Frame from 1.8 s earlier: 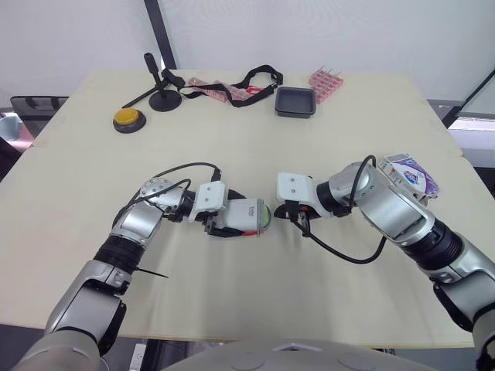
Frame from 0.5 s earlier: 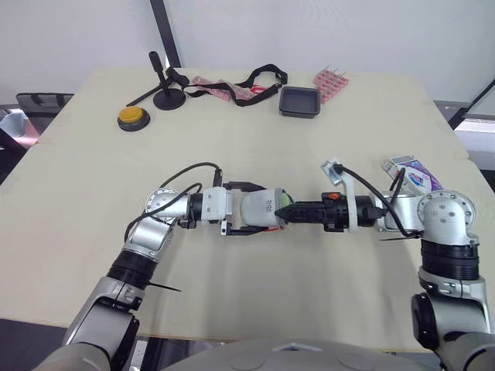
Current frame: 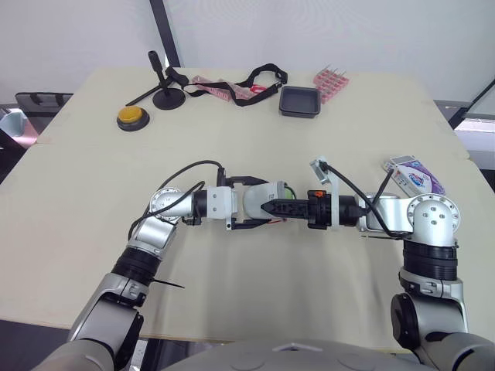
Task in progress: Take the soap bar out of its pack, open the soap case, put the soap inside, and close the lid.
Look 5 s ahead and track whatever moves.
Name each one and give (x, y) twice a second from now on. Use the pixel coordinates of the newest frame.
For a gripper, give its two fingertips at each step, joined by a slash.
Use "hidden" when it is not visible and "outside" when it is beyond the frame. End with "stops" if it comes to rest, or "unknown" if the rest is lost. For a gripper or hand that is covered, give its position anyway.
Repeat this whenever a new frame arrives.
white soap case body: (265, 202) (265, 202) (264, 201) (264, 201) (266, 202) (263, 203) (262, 207) (265, 210) (271, 211) (276, 211) (280, 210)
green soap bar: (275, 201) (274, 201) (273, 200) (274, 201) (275, 202) (273, 203) (271, 206) (275, 208) (280, 209) (284, 208) (288, 206)
left gripper: (271, 183)/(271, 220) (271, 183)/(271, 220) (270, 182)/(271, 220) (270, 182)/(271, 219) (271, 183)/(273, 221) (268, 184)/(270, 222) (266, 188)/(268, 226) (263, 193)/(265, 229) (260, 197)/(260, 230) (260, 195)/(260, 228) (264, 190)/(263, 222)
right gripper: (268, 210)/(261, 206) (268, 213)/(261, 211) (269, 213)/(264, 210) (270, 212)/(264, 210) (271, 213)/(265, 211) (269, 214)/(263, 213) (268, 218)/(263, 218) (272, 218)/(266, 222) (278, 216)/(272, 224) (285, 211)/(278, 224) (291, 204)/(284, 224)

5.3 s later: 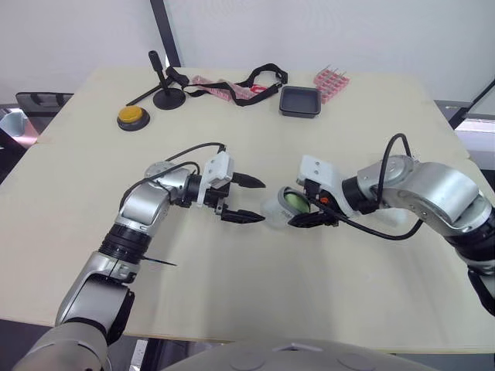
white soap case body: (283, 209) (284, 206) (284, 206) (283, 206) (282, 206) (283, 205) (284, 204) (283, 207) (281, 211) (278, 213) (275, 216)
green soap bar: (290, 205) (290, 203) (289, 203) (288, 204) (287, 204) (288, 203) (289, 202) (287, 206) (284, 209) (280, 211) (276, 213)
left gripper: (266, 186)/(265, 219) (279, 186)/(278, 219) (285, 188)/(285, 222) (287, 187)/(287, 221) (288, 187)/(288, 220) (287, 189)/(289, 218) (286, 191)/(290, 216) (284, 194)/(288, 219) (280, 198)/(285, 222) (277, 200)/(282, 224) (273, 202)/(279, 226)
right gripper: (295, 200)/(288, 223) (295, 197)/(290, 222) (295, 196)/(290, 221) (293, 196)/(289, 221) (292, 196)/(288, 222) (293, 196)/(289, 220) (294, 195)/(290, 220) (292, 194)/(289, 226) (314, 196)/(308, 230) (354, 200)/(342, 231) (393, 204)/(375, 233)

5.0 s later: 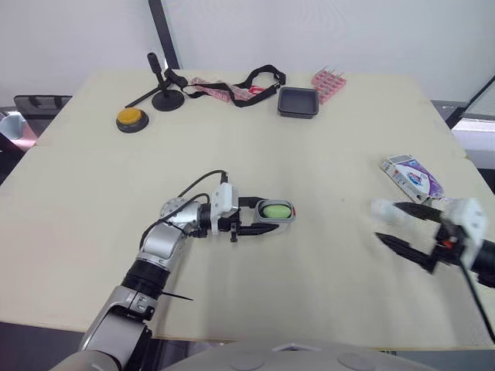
green soap bar: (276, 213) (275, 216) (276, 222) (279, 223) (281, 223) (280, 222) (279, 216) (285, 209) hidden hidden hidden
white soap case lid: (387, 211) (387, 211) (387, 211) (387, 211) (387, 211) (385, 207) (364, 198) (313, 193) (291, 198) (284, 201) (282, 202)
left gripper: (273, 202)/(279, 226) (272, 205)/(278, 230) (273, 209)/(278, 235) (276, 211)/(282, 237) (277, 210)/(282, 237) (277, 210)/(282, 236) (276, 205)/(282, 230) (282, 198)/(288, 222) stops
right gripper: (393, 204)/(375, 233) (429, 212)/(411, 241) (430, 204)/(417, 233) (400, 194)/(389, 221) (390, 195)/(381, 222) (388, 196)/(380, 218) (368, 185)/(362, 209) (315, 181)/(313, 205) (293, 185)/(293, 209) (287, 188)/(286, 212) (285, 189)/(283, 213)

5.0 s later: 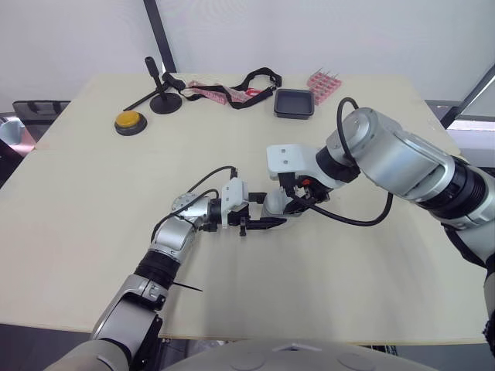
right gripper: (285, 189)/(283, 213) (284, 189)/(282, 214) (283, 189)/(282, 216) (287, 189)/(285, 219) (301, 197)/(301, 226) (319, 201)/(316, 224) (307, 195)/(306, 211) (296, 188)/(295, 198) (285, 182)/(285, 185) (279, 189)/(279, 192) (275, 191)/(275, 194)

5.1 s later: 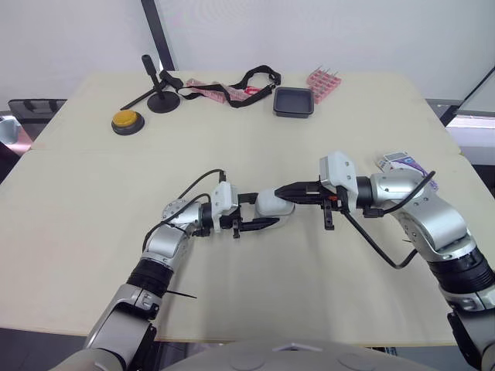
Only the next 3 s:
white soap case body: (274, 212) (273, 212) (270, 221) (267, 230) (265, 239) (265, 235) (259, 237)
white soap case lid: (275, 202) (274, 202) (271, 205) (269, 208) (267, 212) (268, 209) (263, 210)
left gripper: (272, 198)/(280, 220) (272, 198)/(280, 219) (271, 209)/(278, 222) (270, 219)/(276, 225) (269, 230)/(274, 229) (272, 230)/(278, 228) (232, 192)/(244, 208)
right gripper: (275, 191)/(275, 194) (272, 192)/(272, 195) (288, 196)/(286, 210) (305, 200)/(301, 226) (321, 205)/(315, 241) stops

